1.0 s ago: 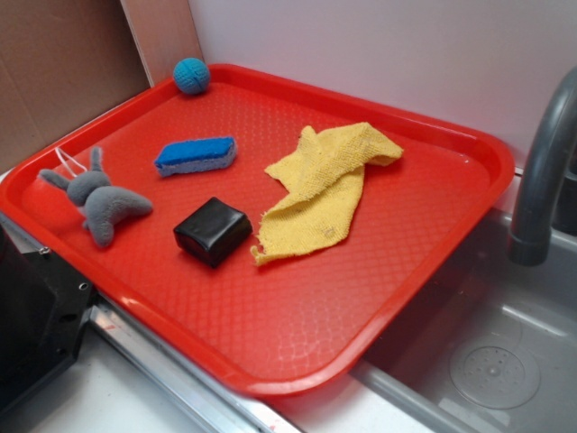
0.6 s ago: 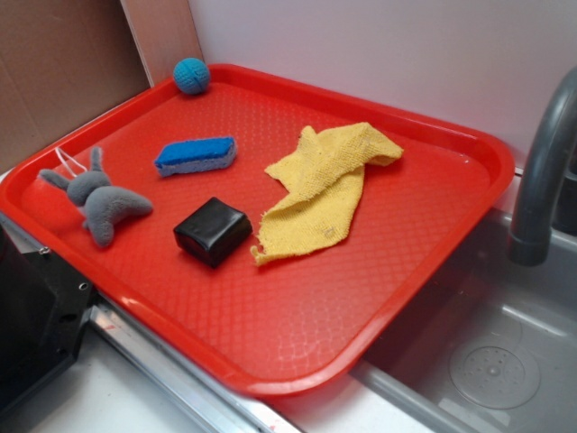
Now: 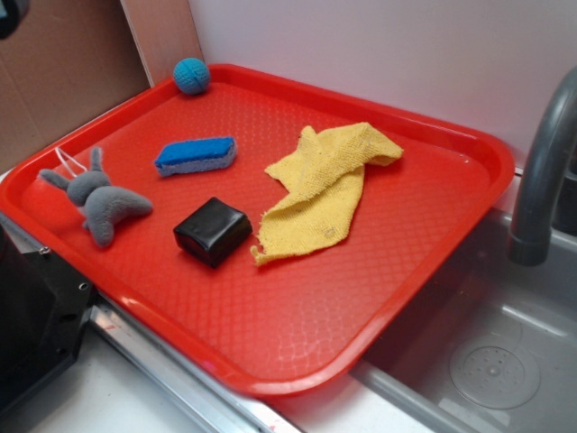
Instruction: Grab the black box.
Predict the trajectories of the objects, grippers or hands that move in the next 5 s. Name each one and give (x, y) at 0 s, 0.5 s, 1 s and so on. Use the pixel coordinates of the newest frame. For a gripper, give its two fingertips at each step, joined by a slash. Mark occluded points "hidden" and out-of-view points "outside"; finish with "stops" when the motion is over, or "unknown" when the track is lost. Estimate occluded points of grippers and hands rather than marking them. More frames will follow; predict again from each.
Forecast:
black box: (213, 232) (213, 232) (213, 232) (213, 232) (213, 232) (213, 232) (215, 233) (217, 234) (200, 187) (177, 128) (164, 92)
robot's right gripper: outside/(34, 28) (138, 38)/(93, 80) (193, 89)/(138, 139) (216, 120)/(160, 168) (239, 165)/(186, 213) (246, 189)/(194, 235) (253, 213)/(197, 257) (258, 226)/(206, 271) (266, 230)/(218, 276) (231, 158)/(205, 203) (141, 43)/(152, 65)

